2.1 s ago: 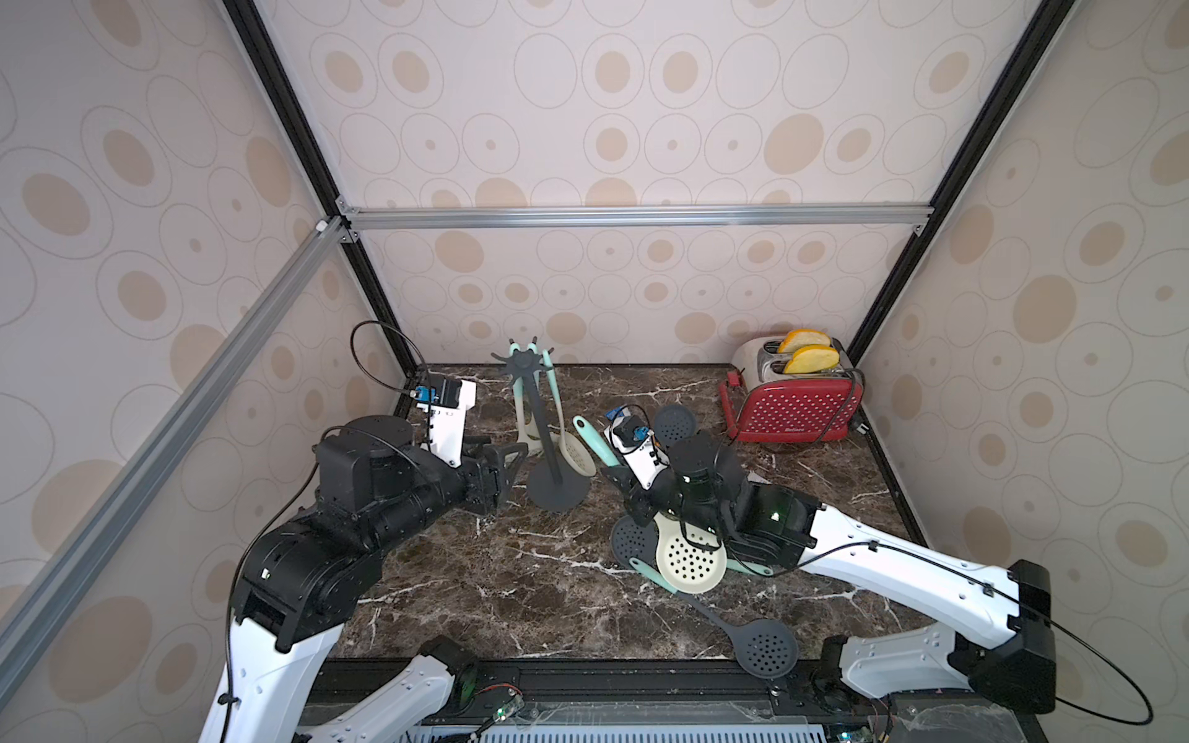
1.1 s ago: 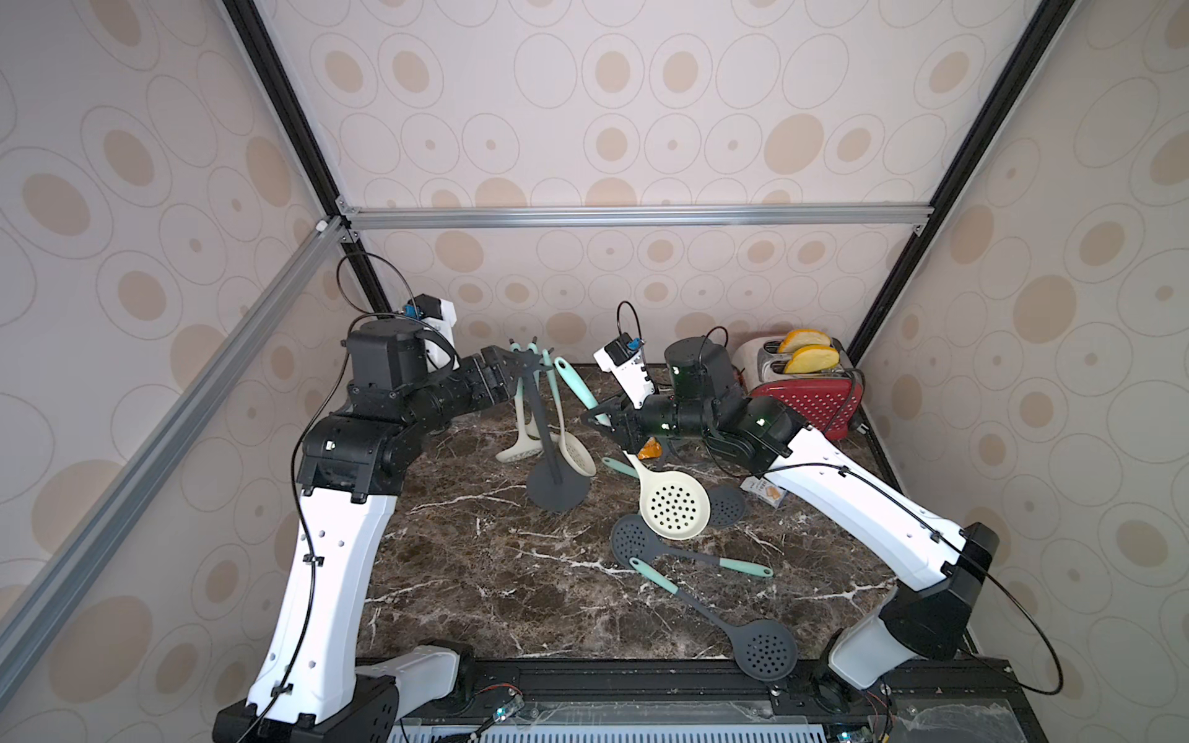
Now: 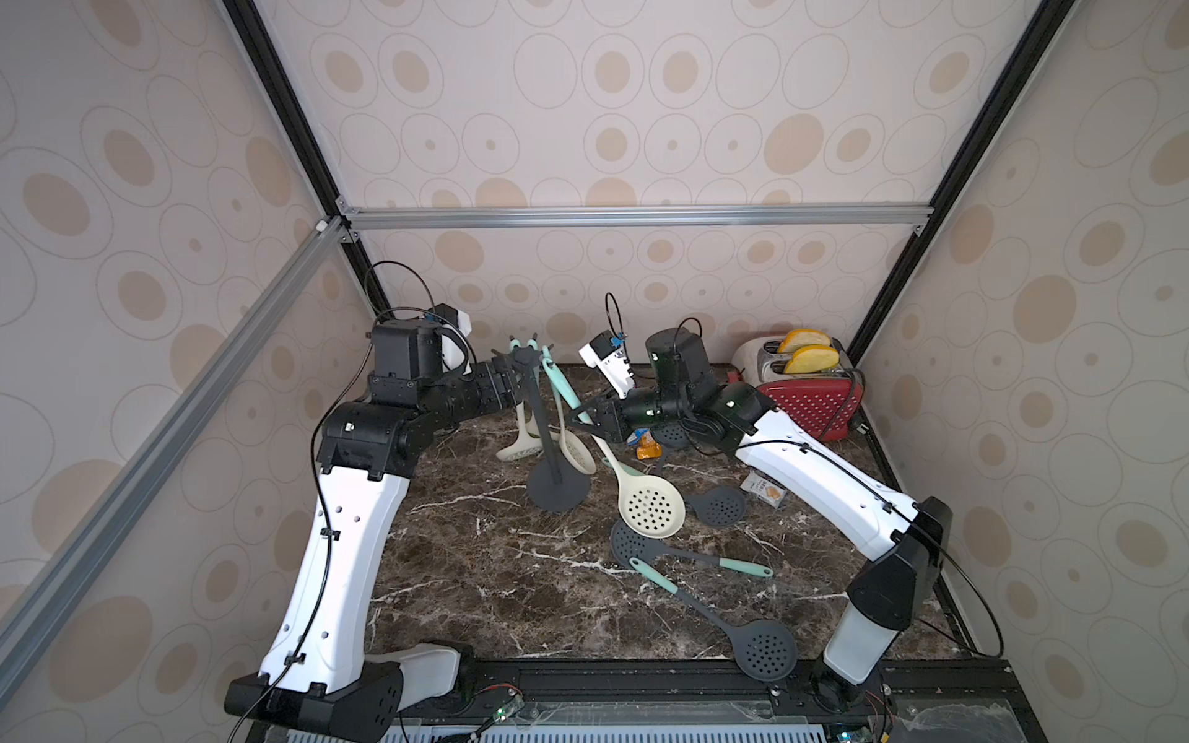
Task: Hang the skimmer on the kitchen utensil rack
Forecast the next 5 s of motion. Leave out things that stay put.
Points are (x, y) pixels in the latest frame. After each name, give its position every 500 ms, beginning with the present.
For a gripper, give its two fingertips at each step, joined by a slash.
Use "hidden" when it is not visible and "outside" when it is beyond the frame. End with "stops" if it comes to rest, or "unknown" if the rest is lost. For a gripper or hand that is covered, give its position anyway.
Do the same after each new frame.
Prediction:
cream skimmer with mint handle: (619, 457) (597, 460) (568, 445) (568, 440) (568, 440) (568, 440) (567, 440) (566, 439) (565, 436) (554, 425) (565, 418)
robot's left gripper: (489, 385)/(525, 372) (480, 386)/(522, 375) (486, 426)/(518, 422) (515, 413)/(526, 414) (521, 401)/(531, 402) (521, 400)/(532, 402) (508, 415)/(525, 416) (527, 417)/(543, 418) (536, 418)/(553, 420) stops
robot's right gripper: (566, 419)/(570, 416) (555, 427)/(558, 423) (565, 428)/(584, 408) (600, 416)/(607, 408) (572, 396)/(573, 395) (549, 383)/(550, 382) (558, 396)/(559, 395) (625, 423)/(626, 421) (648, 446)/(650, 445) (666, 460)/(667, 459) (714, 516)/(730, 507)

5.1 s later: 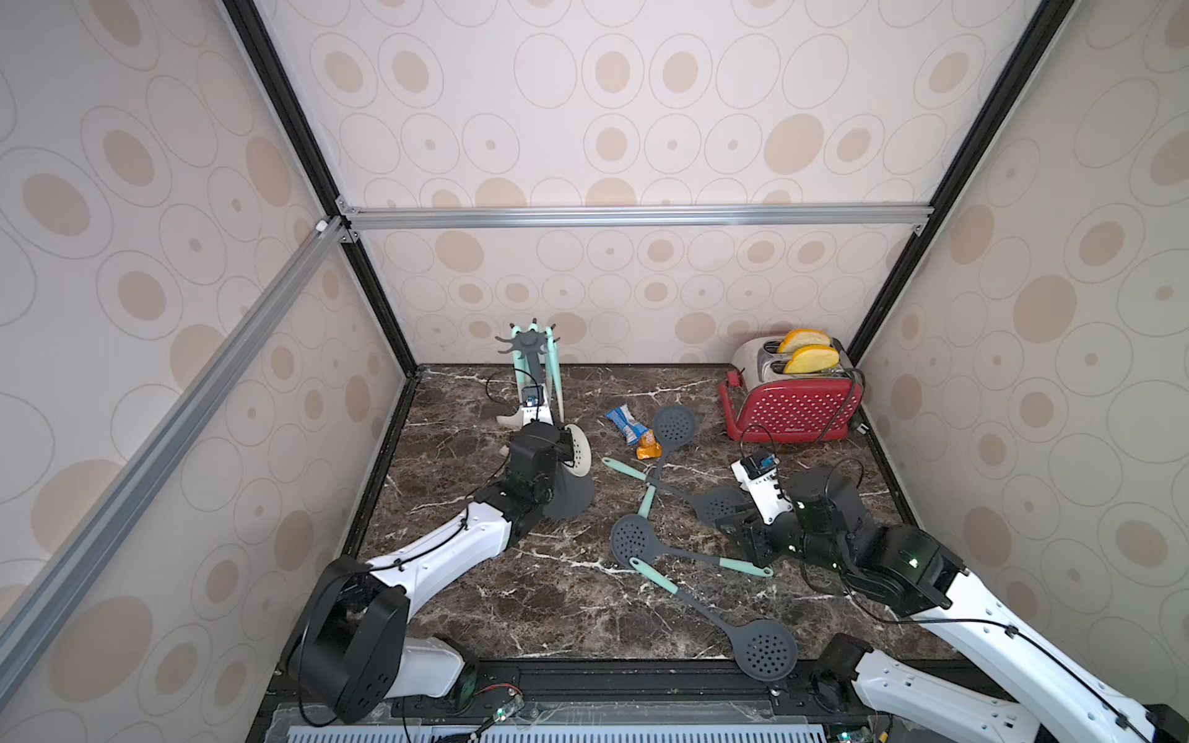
cream skimmer with mint handle: (568, 416) (580, 412) (563, 427) (598, 415) stops
gray skimmer with mint handle: (723, 622) (723, 622) (723, 622) (723, 622) (723, 622) (721, 616) (714, 582) (687, 519) (653, 467) (641, 451) (635, 452)
robot's left gripper: (542, 412)/(552, 411) (544, 411)/(558, 406) (493, 452)/(534, 437) (479, 502)/(522, 489) (489, 525)/(536, 514) (490, 522)/(537, 513) (510, 506)/(556, 506) (511, 454)/(561, 457) (486, 367)/(547, 365) (498, 363)/(549, 350) (496, 362)/(547, 350)
robot's right gripper: (717, 522)/(738, 510) (718, 539)/(762, 514) (698, 581)/(726, 554) (678, 606)/(699, 580) (677, 615)/(693, 592) (679, 599)/(684, 592) (684, 559)/(688, 553) (652, 479)/(658, 473) (622, 428)/(628, 423) (611, 424)/(617, 419) (603, 422)/(608, 417)

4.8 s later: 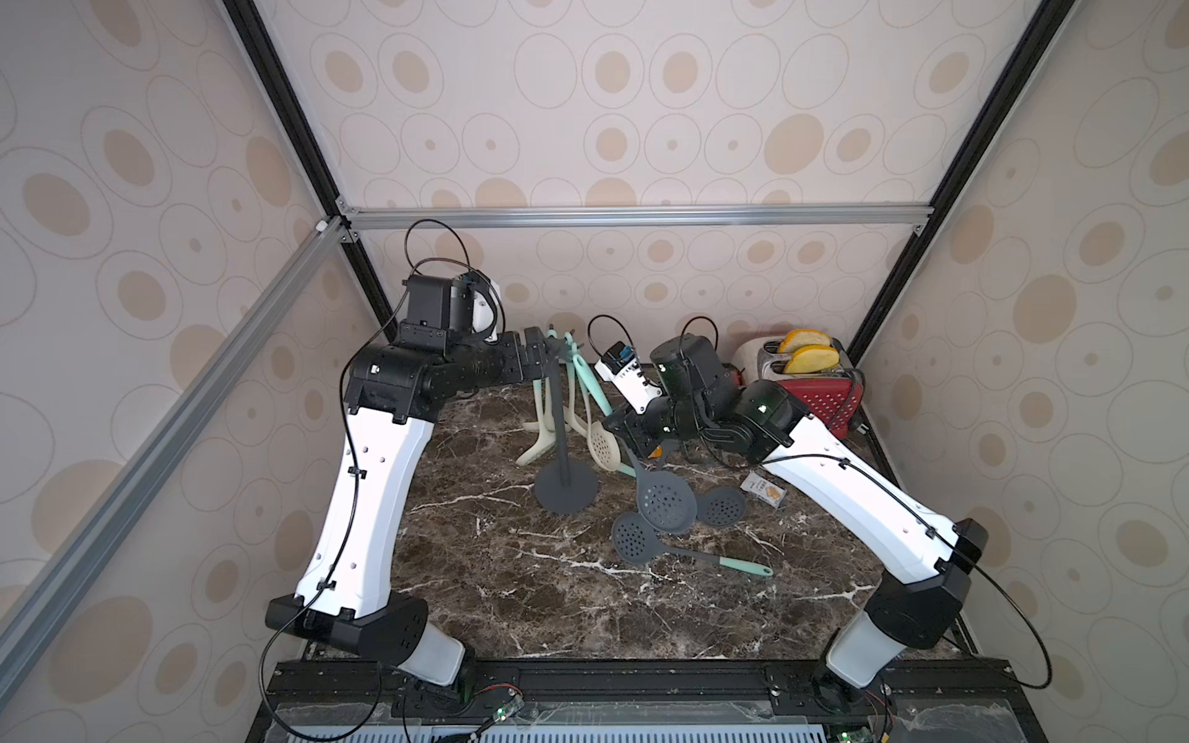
gray skimmer with mint handle: (637, 453) (632, 451) (612, 442) (582, 429) stops
robot's left gripper: (499, 363)/(550, 350) (495, 364)/(546, 353) (495, 364)/(546, 353) (468, 369)/(523, 361) (454, 450)/(510, 446) (486, 506)/(537, 502) (511, 531)/(556, 523) (517, 536)/(561, 528) (527, 531)/(568, 523) (518, 536)/(560, 526) (500, 542)/(545, 529)
robot's right gripper: (605, 424)/(611, 418) (599, 423)/(605, 418) (591, 422)/(596, 417) (589, 425)/(613, 402) (647, 497)/(690, 472) (681, 544)/(725, 522) (671, 524)/(706, 518) (641, 519)/(669, 511) (633, 544)/(653, 531) (636, 536)/(645, 531) (652, 543)/(654, 542)

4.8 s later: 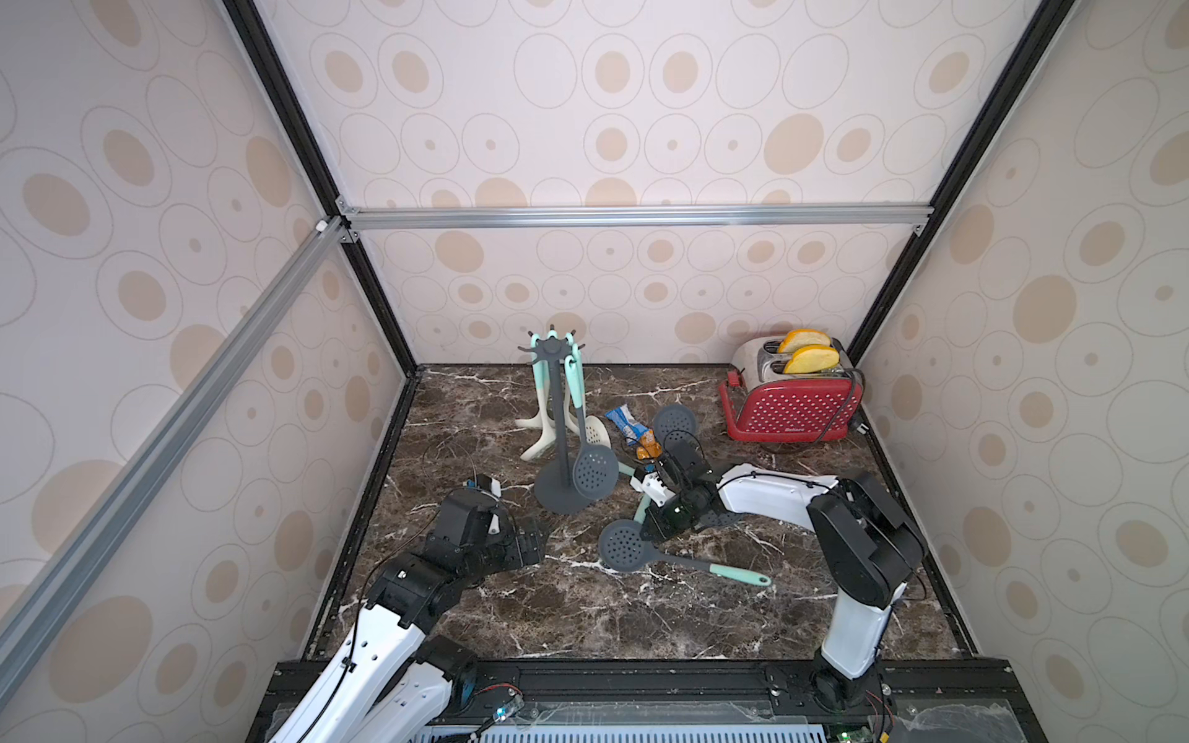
gray skimmer with mint handle: (676, 557) (704, 559) (718, 529) (727, 500) (732, 492) (732, 487) (734, 480) (686, 485) (650, 510) (645, 521) (645, 524)
robot's left gripper: (502, 545)/(547, 531) (505, 542)/(548, 531) (536, 525)/(568, 517) (592, 532)/(627, 533) (653, 542)/(689, 552) (693, 566)/(715, 576) (702, 566)/(708, 568) (623, 523)/(628, 525) (584, 550)/(589, 555) stops
robot's right gripper: (642, 538)/(644, 537) (689, 525)/(691, 525) (729, 489)/(732, 491) (754, 463)/(757, 466) (760, 460)/(761, 463) (762, 457)/(763, 459) (764, 453)/(765, 456) (766, 474)/(791, 483) (704, 513)/(711, 497) (648, 536)/(648, 508) (636, 523)/(636, 503)

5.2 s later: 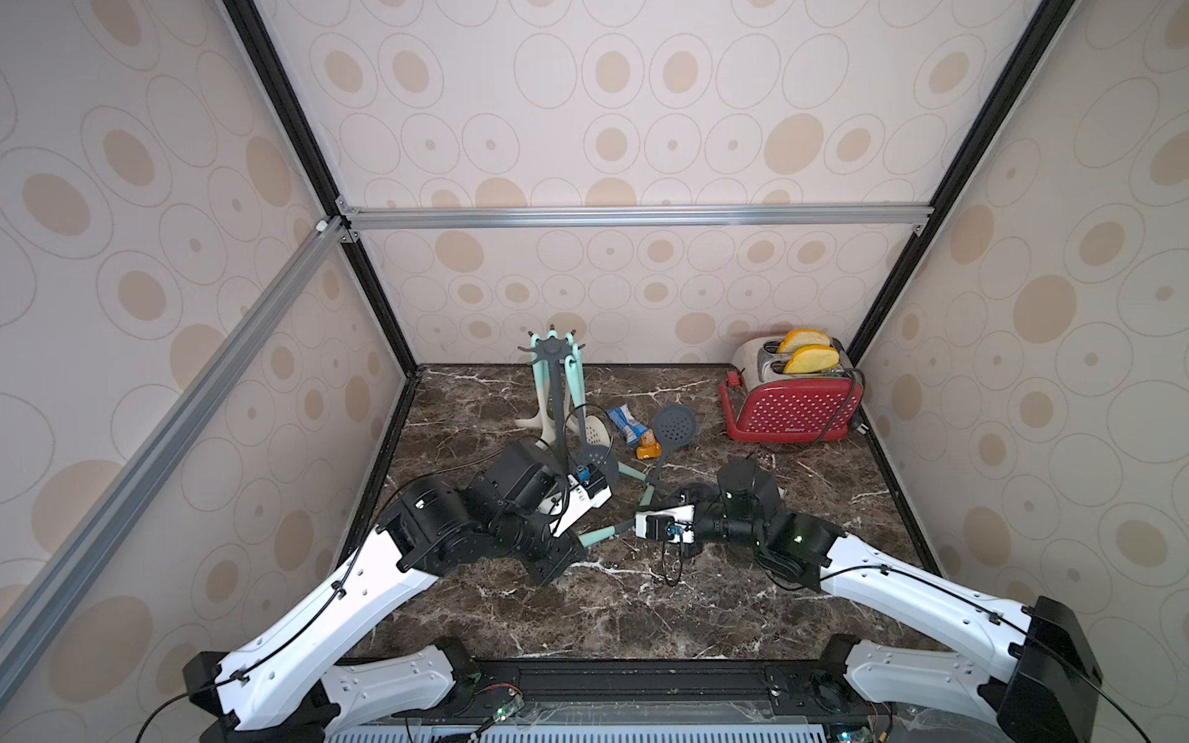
gray skimmer with mint handle: (645, 526) (648, 515) (639, 503) (621, 502) (605, 501) (594, 496) (590, 501) (561, 514) (527, 530) (516, 508) (524, 484)
robot's left gripper: (580, 549)/(585, 554) (549, 492)/(594, 526) (556, 460)/(600, 481) (583, 443)/(612, 446) (590, 448)/(606, 451) (578, 442)/(595, 447) (585, 435)/(596, 438) (573, 441)/(579, 442) (534, 471)/(542, 473) (535, 441)/(543, 443) (541, 417)/(549, 418)
robot's right gripper: (635, 522)/(635, 509) (639, 512)/(641, 505) (616, 491)/(621, 486) (604, 497)/(608, 494) (596, 494)/(600, 490) (585, 490)/(589, 487) (581, 496)/(585, 493) (569, 507)/(606, 480) (609, 502)/(657, 469) (656, 480)/(700, 449) (657, 484)/(698, 450)

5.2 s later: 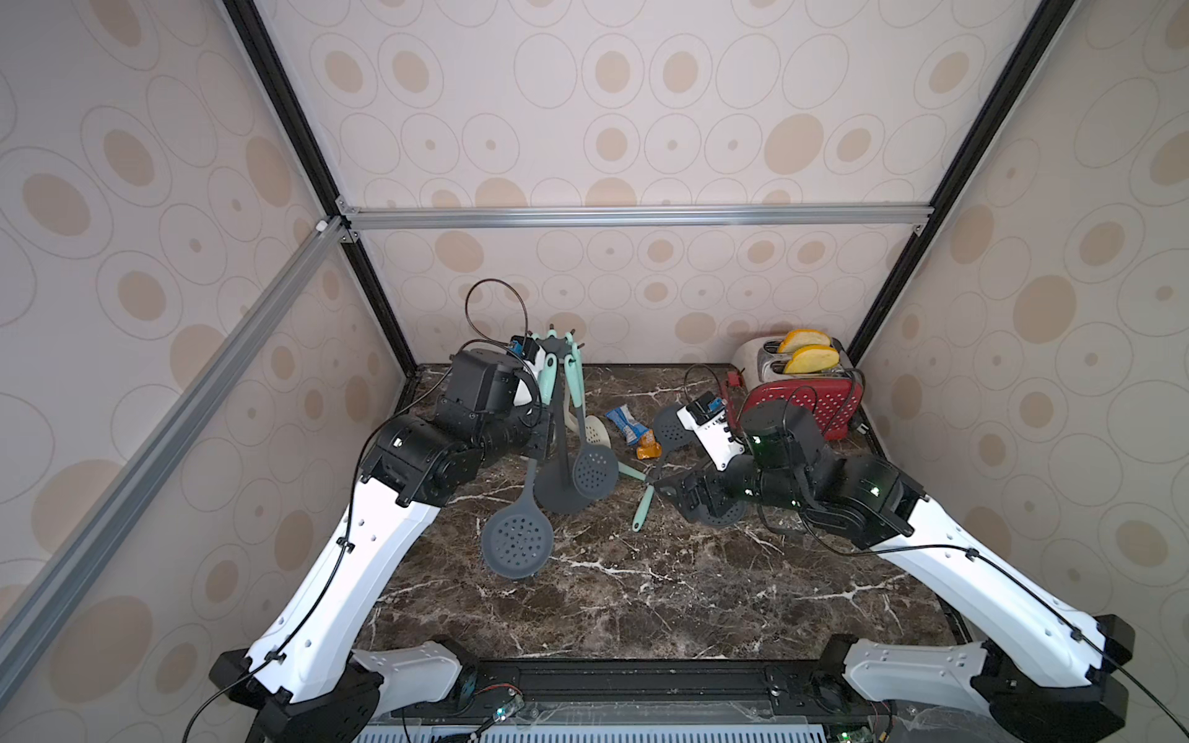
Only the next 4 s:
gray skimmer with mint handle: (528, 479) (539, 472) (542, 473) (545, 459) (549, 446) (554, 435) stops
robot's left gripper: (541, 415)/(549, 416) (544, 413)/(552, 414) (548, 422)/(556, 423) (553, 415)/(561, 416) (536, 408)/(565, 413) (478, 454)/(533, 462) (476, 521)/(529, 515) (508, 534)/(550, 521) (488, 529)/(536, 517)
robot's right gripper: (657, 485)/(698, 452) (654, 488)/(693, 454) (652, 490)/(691, 457) (647, 492)/(684, 458) (659, 493)/(699, 461) (691, 510)/(735, 488) (660, 504)/(687, 487) (657, 500)/(678, 485) (661, 498)/(672, 491)

